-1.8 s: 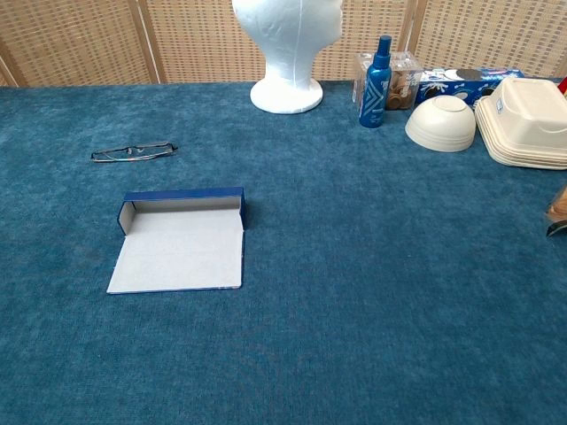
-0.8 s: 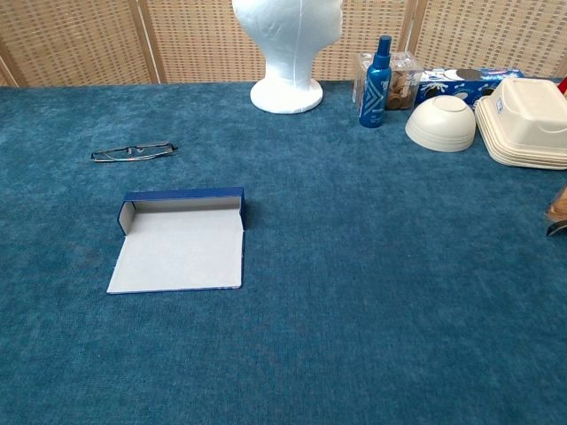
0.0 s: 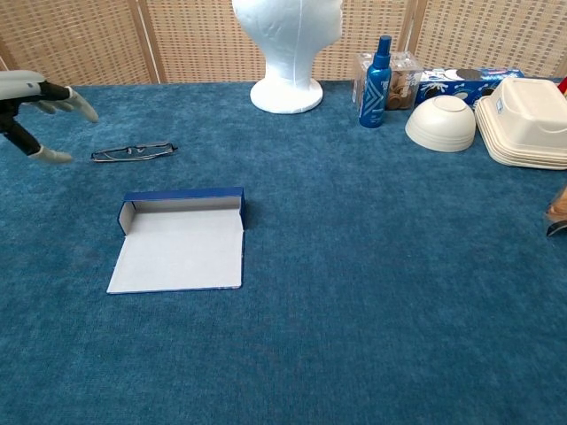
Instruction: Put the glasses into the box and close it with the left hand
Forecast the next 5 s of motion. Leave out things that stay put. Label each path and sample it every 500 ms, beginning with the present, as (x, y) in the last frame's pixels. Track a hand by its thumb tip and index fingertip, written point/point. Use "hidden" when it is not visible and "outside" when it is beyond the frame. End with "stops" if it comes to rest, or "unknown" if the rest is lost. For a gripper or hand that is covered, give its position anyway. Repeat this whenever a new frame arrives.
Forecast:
thin-framed eyeglasses: (134, 152) (134, 152) (134, 152) (134, 152) (133, 152) (130, 154) (125, 156) (125, 157) (128, 159) (127, 154) (111, 141)
left robot hand: (70, 158)/(96, 120) (99, 157)/(118, 125) (123, 157)/(137, 131) (129, 159)/(140, 140) (131, 156)/(138, 147) (125, 158)/(131, 154) (122, 156)/(127, 151) (127, 154)/(134, 148) (132, 158)/(134, 155) (129, 152)/(129, 149) (114, 139)/(114, 135)

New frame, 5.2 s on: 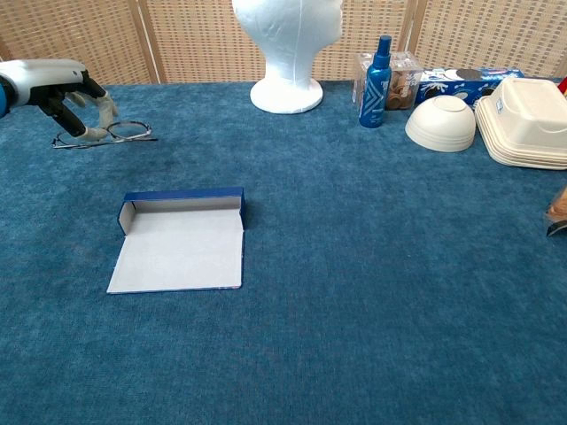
thin-framed eyeglasses: (104, 135) (110, 136) (131, 156) (162, 181) (182, 201) (187, 208) (184, 209) (173, 208) stops
left robot hand: (106, 133)/(105, 128) (113, 134)/(113, 129) (136, 153)/(136, 149) (165, 180)/(165, 174) (187, 200)/(187, 194) (190, 206)/(189, 200) (187, 205)/(187, 199) (177, 205)/(178, 198) (180, 206)/(188, 193) (178, 205)/(200, 167) (159, 193)/(182, 147)

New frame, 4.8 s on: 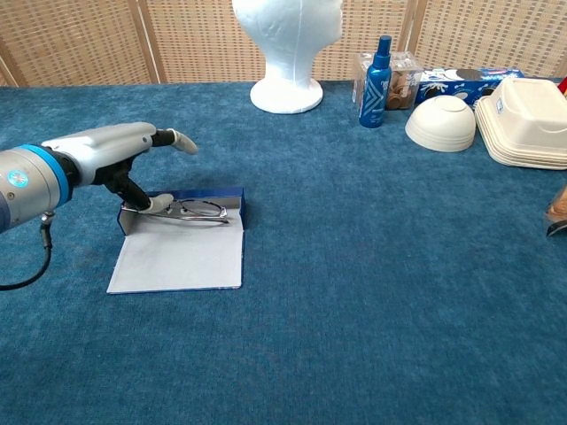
thin-framed eyeglasses: (175, 209) (175, 209) (183, 224) (183, 224) (183, 224) (185, 221) (185, 216) (186, 216) (186, 217) (186, 217) (187, 227)
blue folding glasses case: (180, 239) (180, 239) (180, 239) (180, 239) (180, 239) (180, 239) (180, 239) (180, 239) (180, 239) (180, 239) (180, 251)
left robot hand: (172, 198)/(196, 151) (139, 184)/(160, 140) (143, 199)/(165, 157) (157, 197)/(181, 151) (169, 213)/(195, 168) (177, 218)/(204, 171) (181, 211)/(206, 161) (183, 213)/(206, 164) (183, 213)/(211, 164) (195, 225)/(228, 182) (194, 240)/(232, 194)

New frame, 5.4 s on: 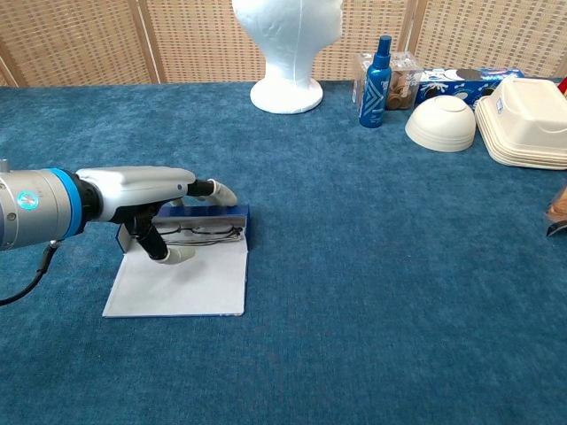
thin-framed eyeglasses: (187, 236) (186, 245) (178, 255) (179, 264) (182, 276) (181, 290) (180, 309) (181, 322) (182, 334) (177, 343) (174, 347)
blue folding glasses case: (181, 261) (178, 275) (172, 288) (172, 298) (175, 314) (174, 332) (171, 355) (170, 369) (170, 382) (166, 391) (163, 394)
left robot hand: (194, 252)/(235, 204) (192, 263)/(235, 215) (181, 274)/(228, 225) (180, 283)/(225, 234) (183, 300)/(232, 247) (182, 317)/(235, 262) (176, 340)/(234, 280) (173, 357)/(236, 295) (172, 373)/(238, 308) (167, 384)/(235, 317) (162, 377)/(231, 306)

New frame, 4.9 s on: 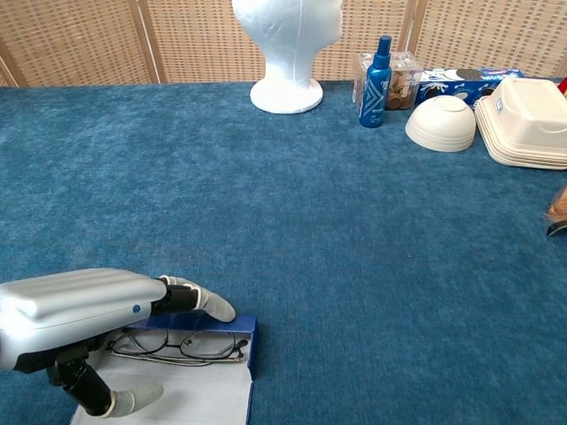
thin-framed eyeglasses: (175, 347) (171, 345) (171, 345) (171, 345) (171, 345) (171, 345) (171, 345) (173, 344) (177, 339) (185, 331) (185, 331)
blue folding glasses case: (163, 395) (161, 392) (161, 392) (161, 392) (161, 392) (161, 392) (161, 392) (163, 390) (167, 385) (175, 376) (175, 372)
left robot hand: (162, 389)/(232, 320) (161, 332)/(224, 250) (146, 344)/(217, 245) (101, 402)/(192, 293) (68, 423)/(159, 339) (66, 423)/(148, 370) (83, 423)/(157, 389) (99, 423)/(167, 395) (115, 423)/(182, 383) (122, 423)/(185, 367) (127, 423)/(159, 390)

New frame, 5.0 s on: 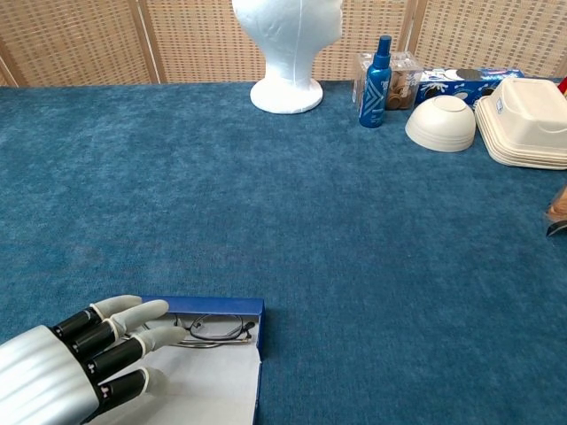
blue folding glasses case: (175, 372) (175, 360) (173, 352) (169, 347) (170, 336) (175, 330) (175, 323) (173, 320) (173, 320) (177, 316) (199, 300)
left robot hand: (127, 423)/(159, 390) (118, 414)/(145, 390) (112, 390)/(132, 381) (113, 363)/(131, 354) (118, 328)/(134, 319) (134, 305)/(151, 295) (139, 289)/(165, 247) (132, 283)/(170, 195) (105, 307)/(155, 210) (113, 332)/(168, 241) (163, 301)/(206, 213)

